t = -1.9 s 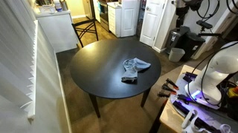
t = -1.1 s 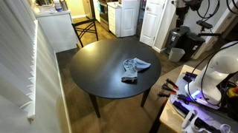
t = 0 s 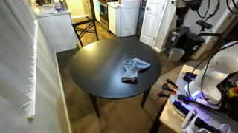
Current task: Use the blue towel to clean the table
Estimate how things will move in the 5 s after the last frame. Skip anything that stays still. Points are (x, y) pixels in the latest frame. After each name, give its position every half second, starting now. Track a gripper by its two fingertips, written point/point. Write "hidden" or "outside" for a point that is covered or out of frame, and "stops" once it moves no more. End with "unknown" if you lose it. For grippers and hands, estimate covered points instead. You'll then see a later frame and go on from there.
gripper: (182, 25)/(179, 31) (182, 25)/(179, 31) (182, 25)/(179, 31) (176, 26)/(173, 32) (155, 37)/(150, 41) (148, 43)/(142, 46) (147, 43)/(142, 46) (147, 43)/(142, 46) (141, 49)/(134, 52) (137, 56)/(129, 57) (138, 57)/(130, 58)

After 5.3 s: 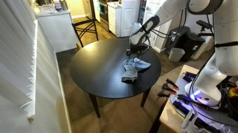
blue towel: (134, 69) (134, 69) (134, 69) (134, 69) (133, 67) (129, 62) (121, 60) (113, 64) (113, 68) (125, 67) (144, 63)
gripper: (138, 58)/(130, 59) (140, 66)/(132, 67) (139, 69)/(132, 70) (136, 70)/(133, 70) (135, 68)/(133, 68) (132, 60)/(131, 60) (122, 59)/(121, 59) (115, 63)/(114, 63) (114, 67)/(113, 67) (127, 67)/(125, 67) (147, 63)/(146, 63)

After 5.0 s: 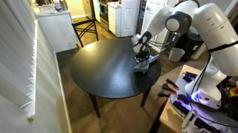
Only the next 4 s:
blue towel: (144, 63) (144, 61) (131, 60) (120, 66) (120, 72) (131, 70) (134, 67) stops
gripper: (147, 63)/(146, 63) (146, 61)/(145, 61) (132, 61)/(131, 61) (122, 66)/(121, 66) (123, 71)/(121, 71) (134, 69)/(133, 70) (137, 66)/(135, 67) (140, 62)/(133, 64) (141, 60)/(133, 61)

